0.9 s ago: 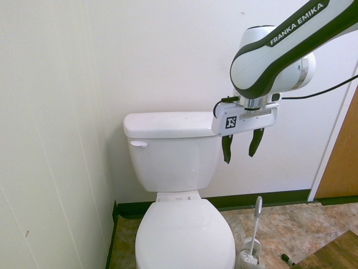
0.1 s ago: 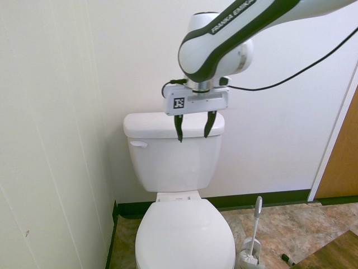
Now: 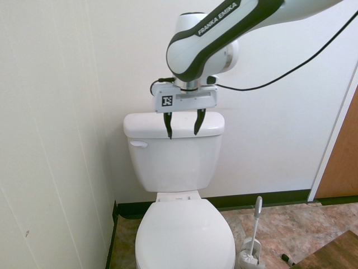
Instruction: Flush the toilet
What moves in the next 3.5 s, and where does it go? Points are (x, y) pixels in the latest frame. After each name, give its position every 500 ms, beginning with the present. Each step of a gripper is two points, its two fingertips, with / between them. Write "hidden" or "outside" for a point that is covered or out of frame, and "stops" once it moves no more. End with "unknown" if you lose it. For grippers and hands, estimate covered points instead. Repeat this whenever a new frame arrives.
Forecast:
robot gripper: (171, 139)/(196, 134) (138, 134)/(162, 132) (129, 139)/(147, 137) (132, 141)/(143, 140) (134, 143)/(138, 142) (135, 145)/(136, 145) stops

